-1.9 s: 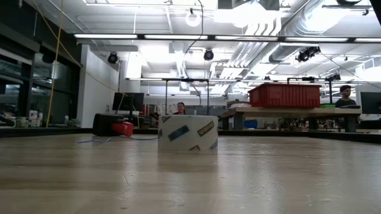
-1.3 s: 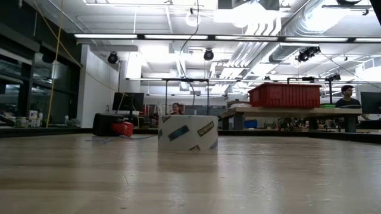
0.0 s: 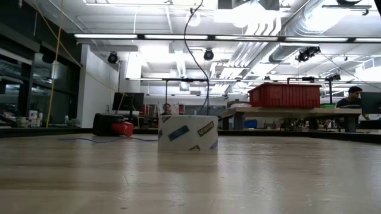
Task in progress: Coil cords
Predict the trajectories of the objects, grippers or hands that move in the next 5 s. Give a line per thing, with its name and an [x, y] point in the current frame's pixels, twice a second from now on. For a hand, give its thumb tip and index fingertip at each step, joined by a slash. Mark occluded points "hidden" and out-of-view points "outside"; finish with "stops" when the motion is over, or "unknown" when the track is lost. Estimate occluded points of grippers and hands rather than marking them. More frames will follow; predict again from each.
blue cord: [193, 87] [192, 87] [193, 86] [194, 85] [196, 85] [191, 78] [183, 64] [155, 88] [122, 120] [111, 129] [134, 103]

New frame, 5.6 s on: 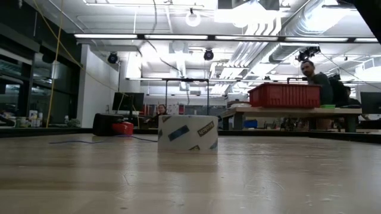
blue cord: [161, 71] [154, 68] [155, 66] [154, 65] [153, 64] [151, 64] [154, 62] [154, 63] [165, 63] [181, 61] [186, 57]

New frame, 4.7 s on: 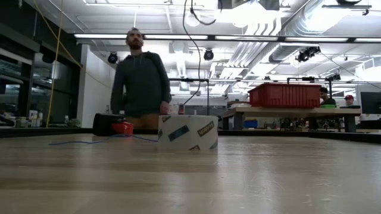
blue cord: [188, 61] [185, 55] [183, 62] [171, 73] [164, 73] [166, 63] [170, 63] [169, 63] [168, 64] [170, 65] [168, 68]
hand on the left: outside outside [98, 119]/[93, 125] [82, 99]/[79, 106] [60, 89]/[55, 95] [38, 91]/[29, 96] [30, 89]/[25, 93] stops
hand on the right: [161, 111]/[164, 115] [160, 115]/[163, 119] [155, 115]/[157, 119] [142, 112]/[144, 116] [126, 105]/[128, 109] [114, 97]/[116, 101] outside outside outside outside outside

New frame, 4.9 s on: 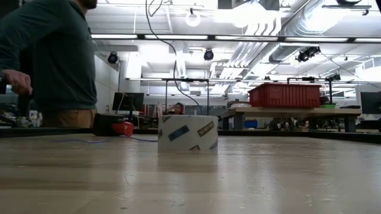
blue cord: [167, 68] [171, 64] [173, 64] [183, 82] [184, 81] [186, 81] [188, 80] [190, 81] [184, 83] [176, 83] [171, 83]

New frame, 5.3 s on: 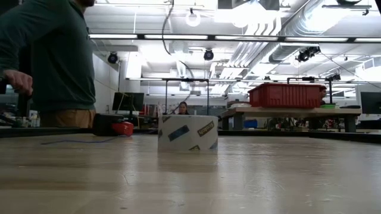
blue cord: [168, 83] [160, 88] [123, 94] [92, 106] [104, 98] [115, 91] [116, 89] [118, 88] [139, 87] [165, 85] [161, 82]

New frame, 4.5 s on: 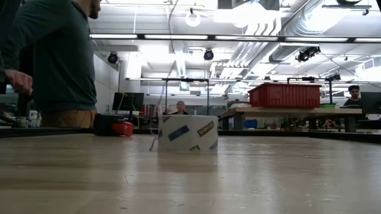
blue cord: [165, 85] [161, 82] [149, 81] [164, 83] [169, 87] [185, 77] [180, 78] [175, 78] [170, 78] [172, 78] [173, 77]

